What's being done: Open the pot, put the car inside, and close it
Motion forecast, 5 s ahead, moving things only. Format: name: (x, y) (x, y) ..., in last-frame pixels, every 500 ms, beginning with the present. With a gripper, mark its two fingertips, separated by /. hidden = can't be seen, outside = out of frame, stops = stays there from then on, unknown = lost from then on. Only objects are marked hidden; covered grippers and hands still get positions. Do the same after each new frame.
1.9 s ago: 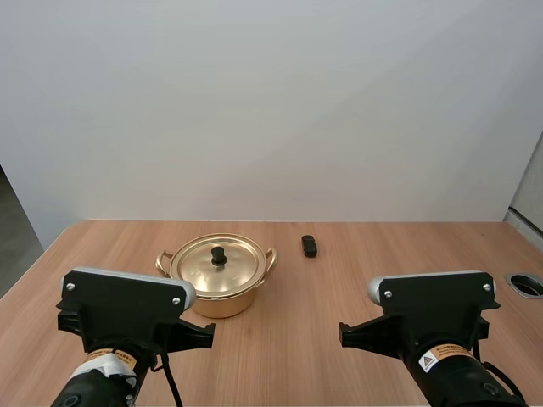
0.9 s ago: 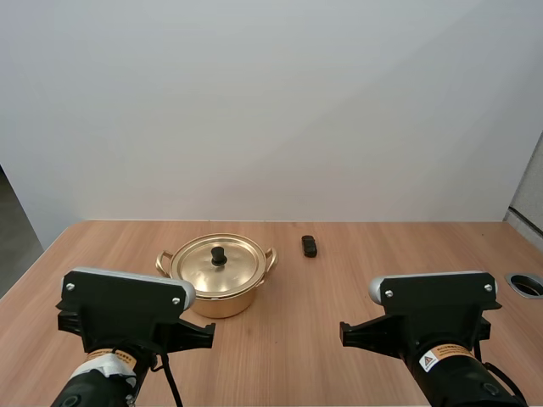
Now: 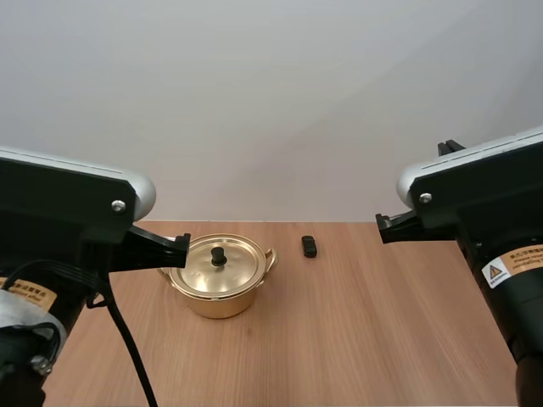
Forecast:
gold pot lid with black knob: (218, 265) (218, 265) (218, 265) (218, 265) (217, 265) (214, 259) (218, 225) (221, 190) (216, 152) (198, 109) (191, 92)
small black toy car: (309, 246) (309, 246) (309, 246) (309, 246) (309, 246) (309, 246) (309, 246) (309, 246) (294, 246) (258, 247) (225, 280)
robot's left gripper: (109, 176)/(109, 176) (175, 192)/(175, 192) (201, 192)/(214, 197) (208, 223)/(237, 229) (208, 250)/(235, 254) (212, 255)/(225, 257) (217, 188)/(230, 190) (215, 171)/(229, 173) (219, 150)/(232, 152) (197, 100)/(213, 101) (177, 75)/(194, 74)
robot's right gripper: (451, 145)/(451, 145) (383, 239)/(383, 239) (349, 210)/(360, 207) (351, 195)/(372, 191) (345, 193)/(364, 189) (336, 206)/(353, 203) (295, 222)/(316, 219) (299, 235)/(321, 230) (306, 245)/(320, 242) (265, 229)/(279, 226) (193, 289)/(204, 277)

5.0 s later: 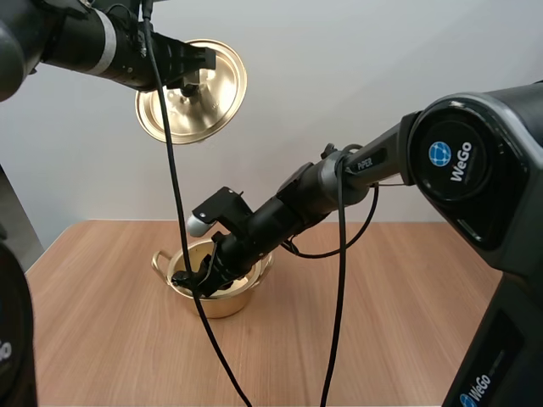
gold pot lid with black knob: (191, 92) (194, 132) (218, 247) (215, 256) (214, 261) stops
robot's left gripper: (177, 75)/(194, 74) (184, 116)/(200, 116) (217, 231)/(229, 234) (213, 253)/(224, 257) (204, 204)/(238, 213) (158, 129)/(207, 133) (120, 216)/(178, 219) (122, 271)/(180, 273) (125, 303)/(178, 314) (153, 308)/(155, 308) (155, 295)/(155, 295)
robot's right gripper: (193, 289)/(204, 277) (241, 239)/(242, 239) (335, 186)/(335, 186) (341, 182)/(341, 182) (342, 183)/(342, 183) (347, 187)/(347, 187) (356, 215)/(356, 215) (371, 291)/(371, 291) (365, 301)/(365, 301) (375, 289)/(375, 289) (389, 298)/(389, 298)

